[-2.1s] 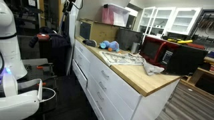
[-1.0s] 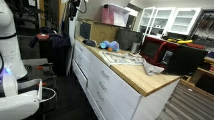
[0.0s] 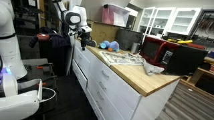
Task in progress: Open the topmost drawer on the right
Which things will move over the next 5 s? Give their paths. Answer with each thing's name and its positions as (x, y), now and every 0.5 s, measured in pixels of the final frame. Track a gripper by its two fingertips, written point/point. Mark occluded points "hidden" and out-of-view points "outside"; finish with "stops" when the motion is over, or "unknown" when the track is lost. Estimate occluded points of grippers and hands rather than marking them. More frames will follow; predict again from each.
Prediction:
gripper: (84, 50)/(85, 46) (88, 60)/(91, 57) (89, 64)/(92, 61) (88, 65)/(92, 61) (88, 70)/(94, 66) (90, 73)/(97, 68) (96, 74)/(103, 69) (100, 77)/(108, 72) (97, 82)/(104, 77) (96, 80)/(103, 75) (96, 78)/(104, 73)

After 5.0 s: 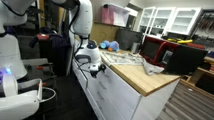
gripper: (96, 78)/(104, 73) (98, 77)/(105, 71) (99, 77)/(105, 72) (100, 78)/(106, 72) (100, 78)/(106, 72) (100, 86)/(106, 79) (95, 88)/(102, 81) (100, 87)/(106, 80) (95, 86)/(103, 79) (94, 87)/(101, 79) (95, 84)/(102, 77)

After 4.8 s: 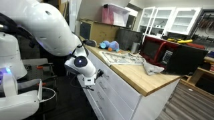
white drawer with metal handle: (112, 81) (112, 81) (112, 81) (112, 81) (112, 81) (112, 81) (111, 82) (110, 83) (108, 84) stops
gripper: (94, 85)/(101, 77) (97, 84)/(104, 77) (98, 83)/(104, 76) (100, 81)/(106, 74) (100, 82)/(106, 75) (100, 84)/(106, 77) (99, 84)/(104, 77) (93, 85)/(99, 78) (86, 84)/(93, 77) (82, 76)/(90, 68) (88, 67)/(96, 61)

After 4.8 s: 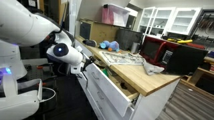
white drawer with metal handle: (108, 84) (108, 84) (108, 84) (108, 84) (108, 84) (107, 84) (106, 84) (106, 84) (106, 85) (104, 85) (101, 86)
gripper: (86, 71)/(94, 64) (90, 66)/(98, 60) (89, 68)/(97, 64) (90, 73)/(99, 69) (91, 74)/(99, 70) (88, 74)/(96, 71) (89, 71)/(97, 68) (88, 73)/(97, 69) (88, 76)/(96, 72) (83, 77)/(91, 73) (77, 78)/(85, 73)

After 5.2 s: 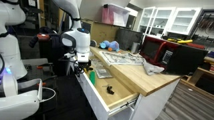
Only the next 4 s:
gripper: (79, 77)/(87, 71) (87, 70)/(91, 63) (90, 65)/(90, 57) (91, 61)/(91, 54) (95, 55)/(95, 49) (97, 41)/(96, 37) (97, 31)/(95, 28) (98, 20)/(96, 18) (97, 14)/(95, 12)

